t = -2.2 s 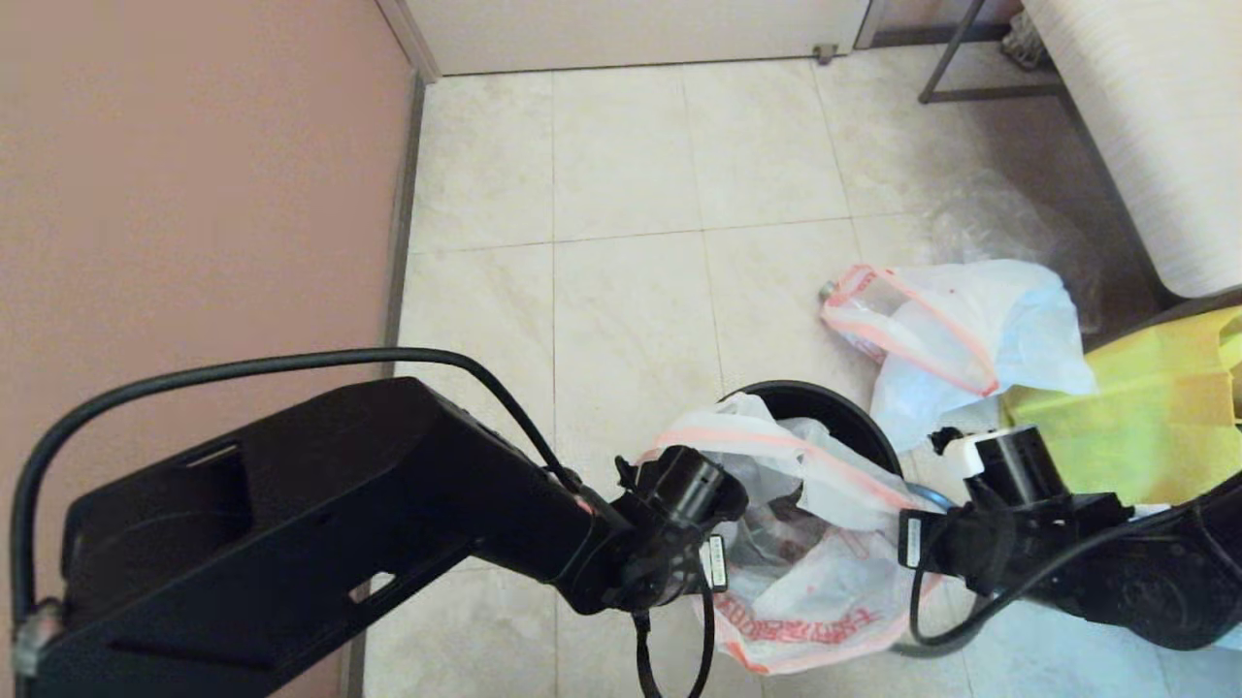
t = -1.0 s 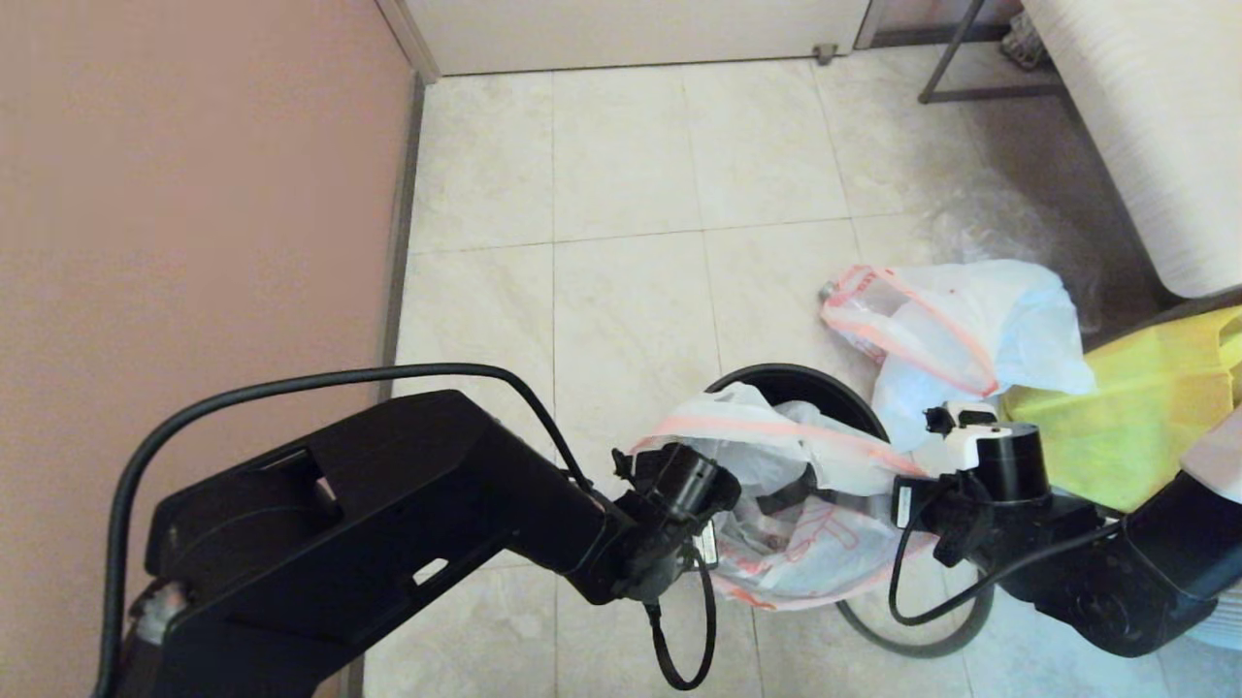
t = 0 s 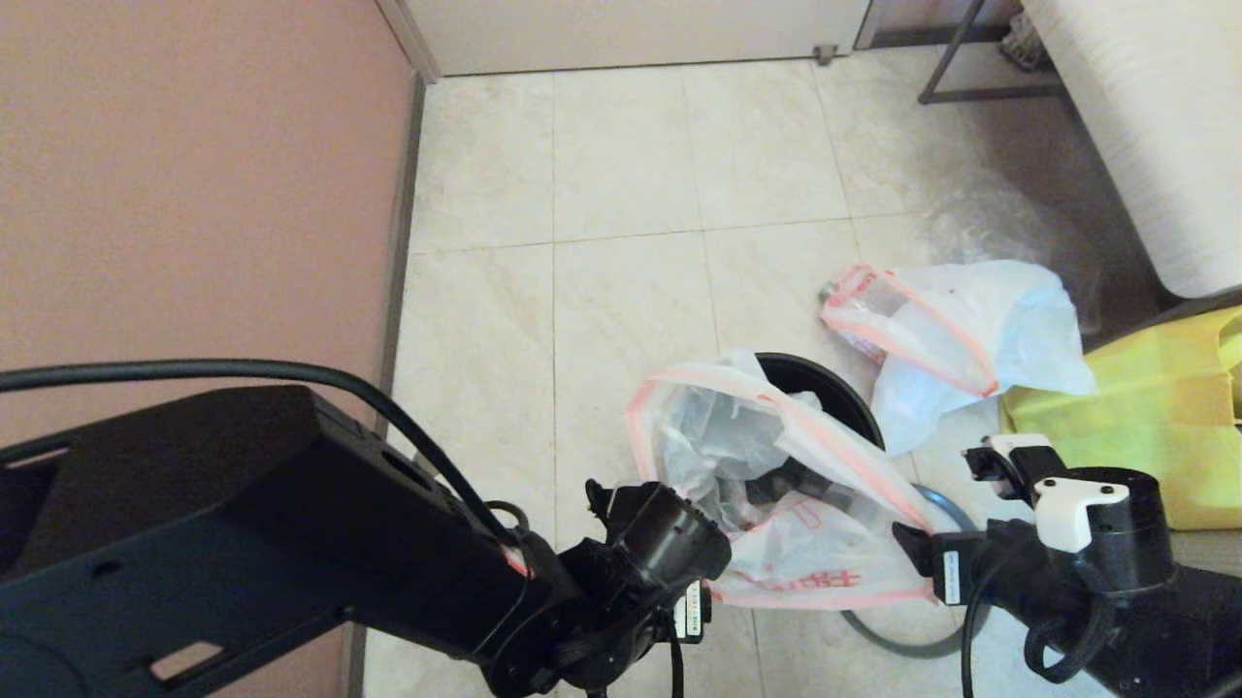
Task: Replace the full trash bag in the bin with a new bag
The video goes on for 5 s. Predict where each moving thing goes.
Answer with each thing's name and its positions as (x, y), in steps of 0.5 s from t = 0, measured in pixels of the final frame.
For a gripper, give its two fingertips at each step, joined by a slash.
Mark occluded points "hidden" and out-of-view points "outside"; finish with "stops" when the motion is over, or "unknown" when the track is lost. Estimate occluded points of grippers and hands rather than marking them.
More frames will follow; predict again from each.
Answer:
new white trash bag with red print: (776, 491) (783, 512) (786, 516) (787, 510) (801, 506) (790, 501) (769, 503) (746, 495) (733, 473) stops
round black trash bin: (774, 461) (778, 461) (778, 461) (780, 462) (809, 477) (776, 469) (747, 447) (719, 423) (703, 409) (705, 410) (712, 416)
robot's left gripper: (619, 589)/(703, 595) (618, 565)/(712, 568) (655, 523)/(746, 519) (665, 489)/(722, 483) (694, 482)/(703, 481) (674, 473)/(682, 472) (644, 448)/(653, 447) (616, 436)/(624, 434) (603, 429)/(612, 427) (609, 437)/(616, 434) (616, 446)/(624, 443)
robot's right gripper: (899, 527)/(992, 522) (893, 574)/(993, 553) (883, 576)/(982, 554) (875, 566)/(975, 545) (873, 559)/(974, 538) (862, 544)/(964, 519) (848, 574)/(946, 529) (861, 584)/(943, 531) (905, 576)/(967, 526) (819, 540)/(864, 515) (802, 537)/(804, 536)

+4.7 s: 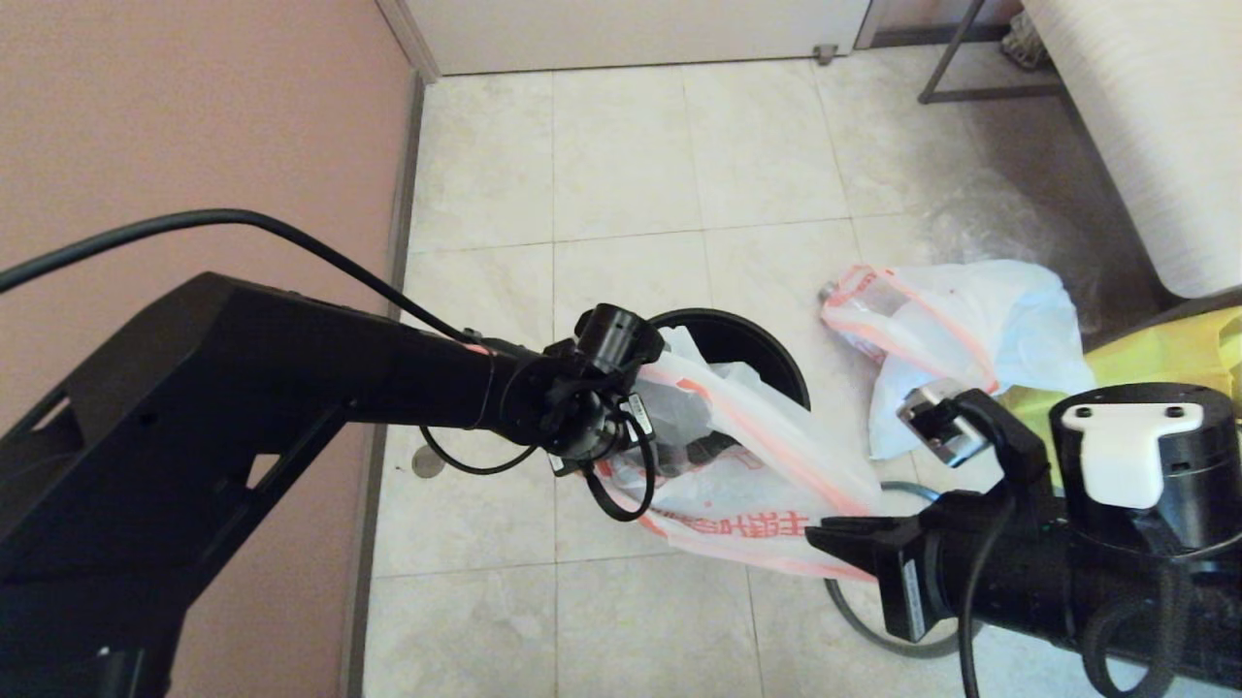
new white trash bag with red print: (734, 465) (741, 470) (749, 475) (753, 478) (752, 468) (747, 460) (743, 469) (745, 497) (748, 523) (752, 549) (756, 551)
round black trash bin: (706, 411) (715, 419) (724, 427) (728, 429) (732, 436) (733, 437) (745, 447) (738, 474) (742, 507) (751, 542) (757, 551)
robot's left gripper: (610, 441)/(618, 438) (623, 448)/(631, 445) (628, 455)/(636, 452) (628, 458)/(637, 455) (637, 466)/(646, 463) (637, 461)/(645, 458) (651, 473)/(659, 470) (657, 520)/(665, 517) (655, 563)/(664, 562) stops
robot's right gripper: (809, 530)/(824, 522) (806, 534)/(807, 533) (815, 564)/(816, 563) (824, 587)/(825, 587) (841, 531)/(842, 531) (841, 539)/(843, 538) (824, 532)/(826, 532) (844, 489)/(846, 489) (855, 463)/(857, 463) (853, 444)/(854, 444) (831, 424)/(832, 424)

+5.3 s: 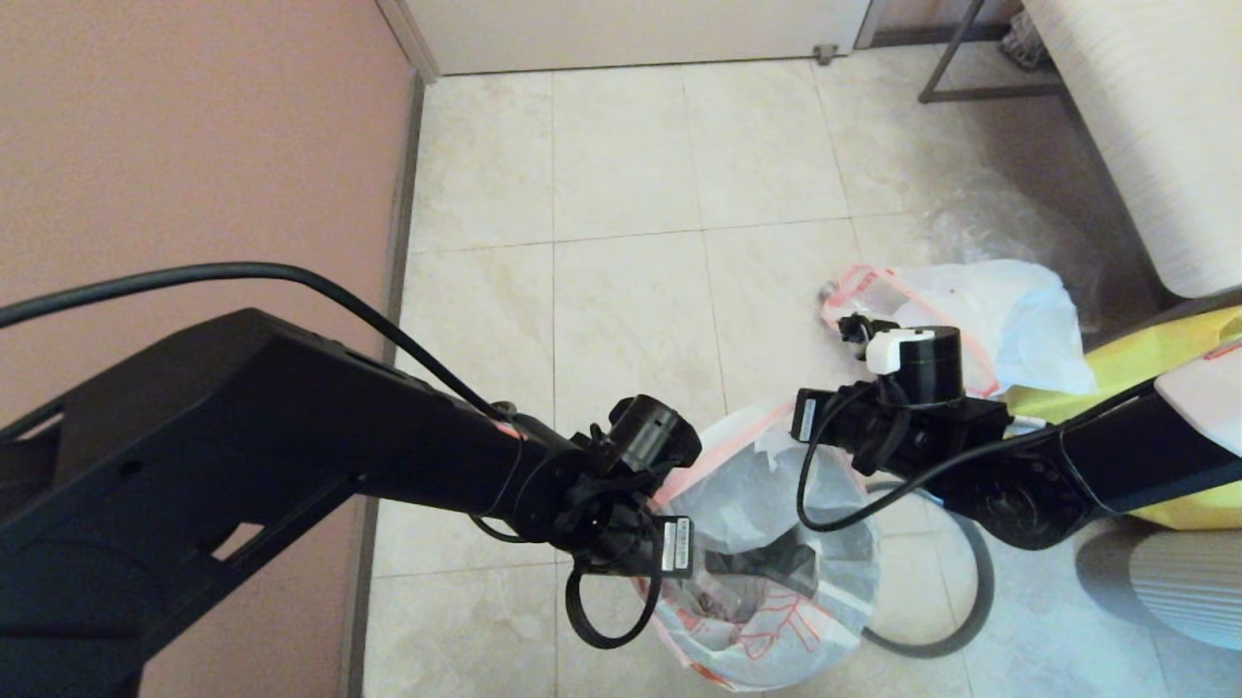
new white trash bag with red print: (759, 549) (765, 548) (769, 537) (769, 512) (748, 462) (700, 423) (685, 403) (671, 383) stops
round black trash bin: (761, 553) (769, 552) (772, 541) (775, 514) (756, 465) (705, 423) (690, 403) (674, 383) stops
robot's left gripper: (657, 561)/(666, 562) (661, 563)/(670, 564) (665, 551)/(674, 551) (671, 530)/(680, 530) (653, 492)/(661, 491) (619, 461)/(626, 459) (601, 461)/(617, 455) (590, 480)/(643, 459) (567, 418)/(620, 390) (557, 368)/(559, 367) (570, 371)/(572, 370)
robot's right gripper: (802, 398)/(803, 398) (748, 390)/(749, 390) (722, 381)/(723, 381) (687, 389)/(688, 389) (724, 401)/(726, 400) (783, 387)/(784, 387) (851, 390)/(852, 390) (884, 408)/(886, 408) (886, 415)/(887, 415) (869, 418)/(871, 418) (862, 422)/(864, 422)

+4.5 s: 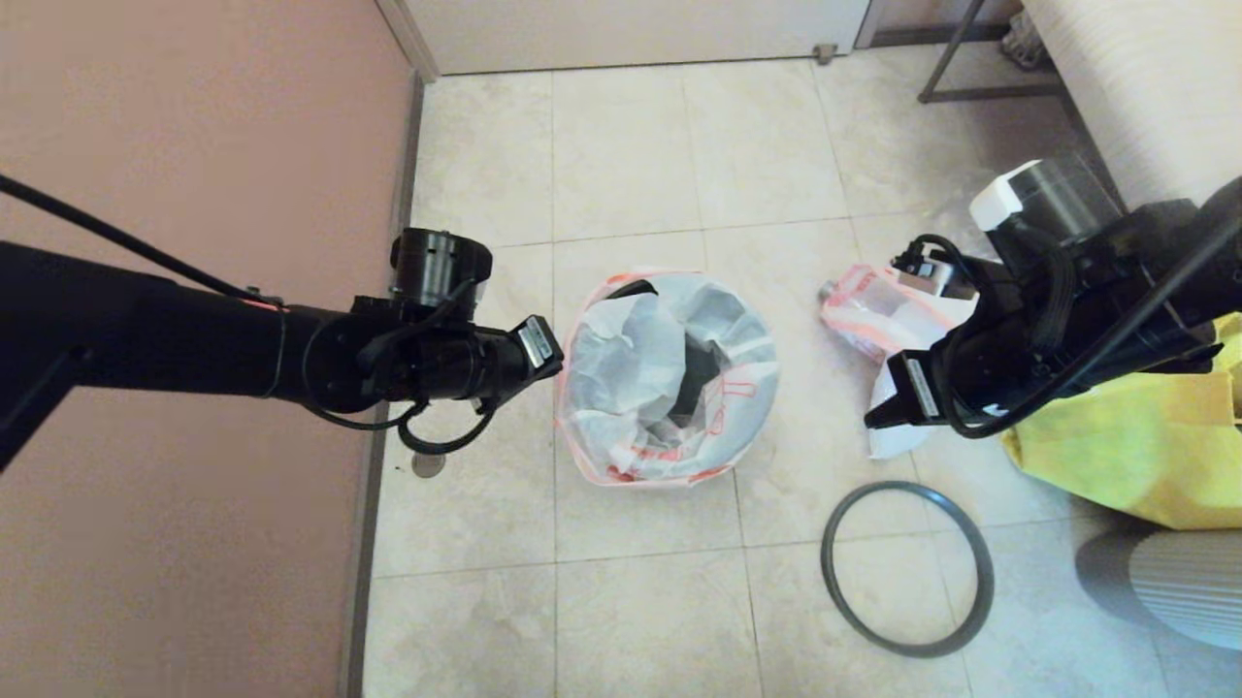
new white trash bag with red print: (668, 378) (668, 378) (652, 378) (653, 382) (668, 388) (670, 388) (669, 392) (666, 392) (666, 400) (666, 408) (690, 443)
round black trash bin: (673, 380) (673, 380) (658, 379) (659, 382) (675, 388) (675, 388) (675, 392) (675, 392) (675, 400) (675, 408) (696, 443)
robot's left gripper: (557, 368)/(559, 367) (569, 371)/(570, 370) (572, 382)/(573, 382) (558, 377)/(560, 376) (560, 374)/(561, 373) (563, 392)/(564, 392) (555, 442)/(556, 441) (545, 382)/(546, 381) (516, 337)/(518, 337) (505, 290)/(506, 289) (504, 283)/(505, 281)
robot's right gripper: (871, 418)/(872, 418) (863, 423)/(864, 423) (856, 417)/(858, 417) (857, 417)/(858, 417) (857, 418)/(859, 417) (851, 412)/(853, 412) (782, 346)/(784, 346) (701, 374)/(703, 374) (644, 400)/(645, 399) (671, 439)/(672, 438) (723, 481)/(723, 480)

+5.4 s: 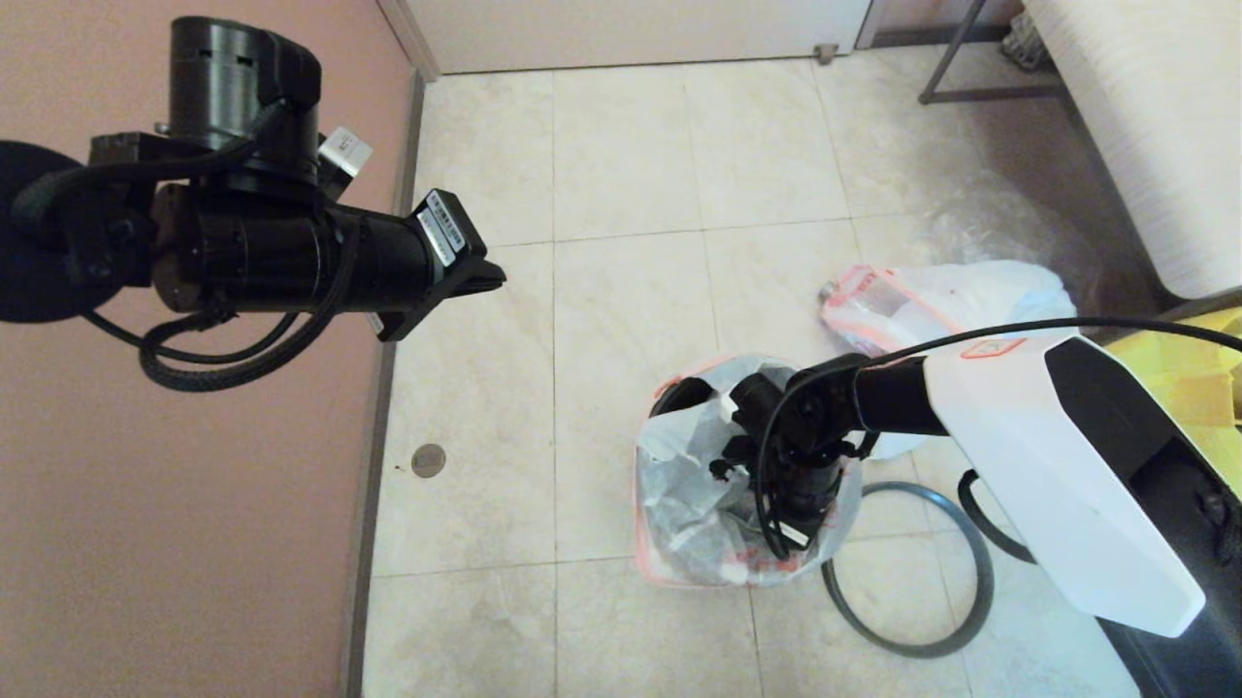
robot's left gripper: (501, 278)/(503, 277) (503, 279)/(505, 278) (507, 282)/(508, 281) (526, 283)/(527, 282) (568, 319)/(570, 318) (562, 313)/(563, 311) (560, 317)/(562, 316) (560, 323)/(562, 322) (551, 318)/(552, 317) (526, 295)/(528, 294) (524, 291)/(526, 290)
robot's right gripper: (807, 517)/(808, 516) (791, 512)/(792, 510) (749, 501)/(750, 500) (748, 531)/(749, 530) (929, 611)/(931, 610) (1053, 582)/(1054, 581) (994, 540)/(998, 539) (956, 535)/(995, 524) (970, 546)/(983, 542) (990, 562)/(991, 561) (976, 558)/(1005, 552)

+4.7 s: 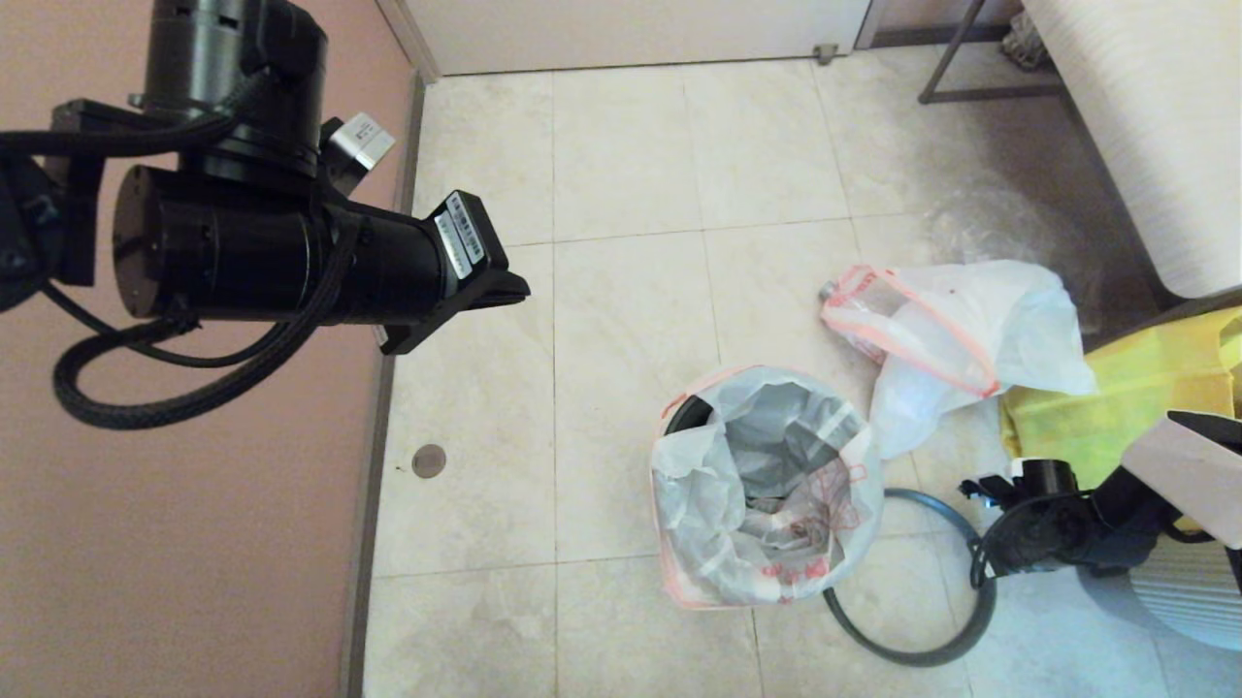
gray bin rim ring: (908, 576) (913, 578) (919, 581) (925, 581) (951, 549) (953, 550) (954, 550) (955, 551) (955, 551) (952, 551) (962, 544)
robot's left gripper: (523, 291)/(525, 289) (526, 292)/(527, 291) (528, 292)/(529, 291) (516, 274)/(517, 273) (485, 225)/(487, 224) (454, 193)/(455, 191) (508, 248)/(510, 246) (539, 285)/(541, 284) (538, 290)/(540, 289) (510, 266)/(511, 264) (500, 255)/(501, 254)
robot's right gripper: (992, 558)/(993, 558) (969, 559)/(1008, 550) (989, 563)/(991, 562) (1015, 565)/(1018, 565) (1131, 495)/(1133, 495) (1231, 490)/(1233, 489) (1090, 509)/(1092, 508) (1043, 524)/(1064, 521) (1015, 537)/(1066, 530) (1009, 540)/(1044, 535) (1028, 557)/(1032, 557)

